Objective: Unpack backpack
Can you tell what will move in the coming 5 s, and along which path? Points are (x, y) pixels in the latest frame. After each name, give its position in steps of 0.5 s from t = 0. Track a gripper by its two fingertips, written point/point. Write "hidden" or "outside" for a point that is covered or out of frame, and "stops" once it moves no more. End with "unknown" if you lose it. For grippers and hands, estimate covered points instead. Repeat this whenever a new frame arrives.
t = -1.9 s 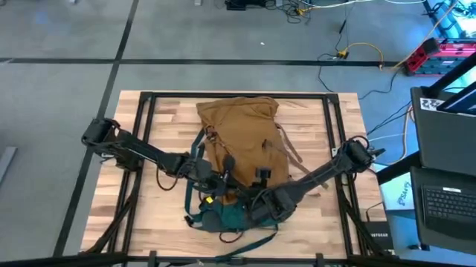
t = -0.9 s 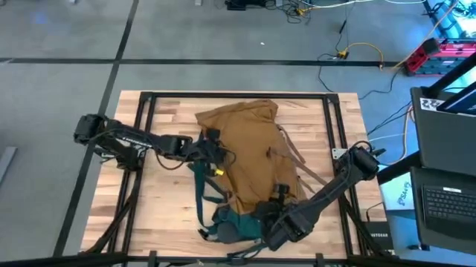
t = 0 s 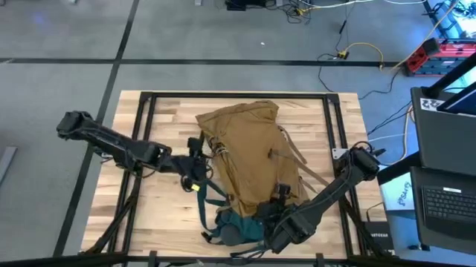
left gripper: (210, 170)/(213, 158) (209, 168)/(210, 155) (213, 151)/(211, 139) (215, 144)/(214, 138) (213, 142)/(212, 139) (207, 143)/(206, 139) (208, 150)/(207, 141) (212, 154)/(210, 147) (213, 155)/(212, 152) (213, 156)/(213, 154) (216, 160)/(216, 158)
right gripper: (254, 214)/(255, 211) (254, 214)/(255, 211) (254, 214)/(255, 211) (254, 214)/(255, 211) (250, 211)/(252, 208) (246, 204)/(247, 201) (245, 207)/(246, 204) (245, 210)/(247, 207) (245, 210)/(247, 207) (245, 210)/(247, 207) (244, 211)/(249, 204)

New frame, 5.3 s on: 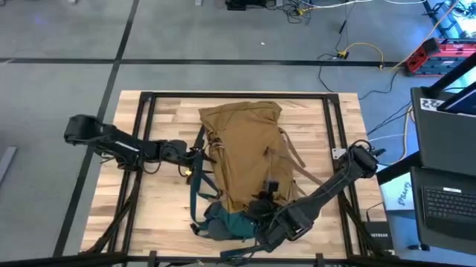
left gripper: (216, 162)/(216, 160) (216, 165)/(217, 162) (216, 166)/(217, 163) (213, 165)/(213, 162) (211, 161)/(211, 153) (209, 157)/(209, 146) (210, 158)/(211, 147) (213, 158)/(213, 146) stops
right gripper: (244, 211)/(251, 198) (227, 192)/(234, 175) (210, 164)/(214, 148) (207, 154)/(210, 139) (206, 149)/(208, 136) (206, 146)/(207, 136) (207, 144)/(207, 138) (205, 147)/(206, 143) (205, 151)/(205, 147) (207, 151)/(208, 147) (209, 151)/(210, 147)

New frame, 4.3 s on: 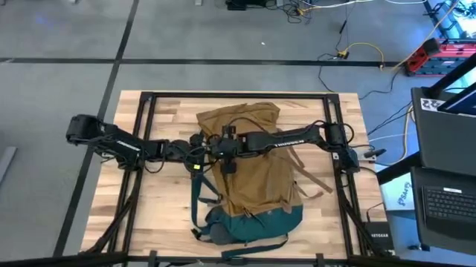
left gripper: (216, 156)/(217, 147) (216, 156)/(216, 147) (215, 157)/(215, 147) (214, 158)/(214, 148) (214, 153)/(214, 144) (215, 149)/(213, 142) (215, 150)/(212, 142) (216, 152)/(210, 146) (216, 155)/(209, 151) stops
right gripper: (206, 151)/(207, 148) (208, 151)/(209, 147) (210, 150)/(211, 147) (212, 150)/(213, 146) (212, 150)/(213, 146) (212, 150)/(213, 146) (213, 150)/(214, 146) (214, 151)/(215, 147) (215, 151)/(215, 147) (217, 153)/(217, 148) (220, 155)/(220, 150)

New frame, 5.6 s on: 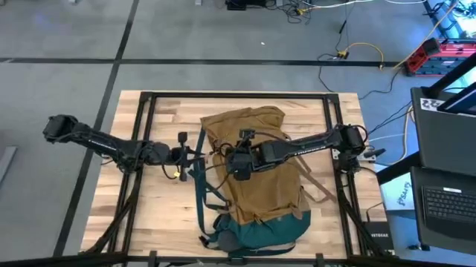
left gripper: (204, 159)/(205, 154) (206, 170)/(207, 159) (213, 167)/(213, 156) (213, 167)/(213, 156) (214, 166)/(214, 156) (217, 163)/(217, 155) (214, 162)/(214, 156) (211, 161)/(211, 158) stops
right gripper: (223, 157)/(224, 151) (223, 157)/(224, 151) (222, 157)/(223, 151) (222, 157)/(223, 151) (222, 157)/(222, 151) (221, 159)/(222, 151) (217, 163)/(220, 152) (211, 166)/(214, 153) (207, 168)/(210, 156) stops

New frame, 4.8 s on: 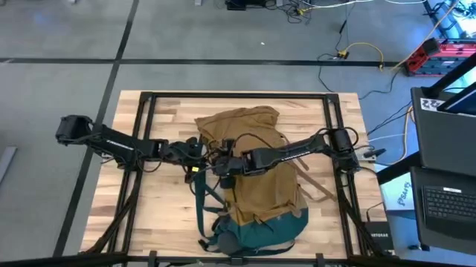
right gripper: (208, 166)/(211, 154) (207, 165)/(209, 155) (205, 167)/(208, 157) stops

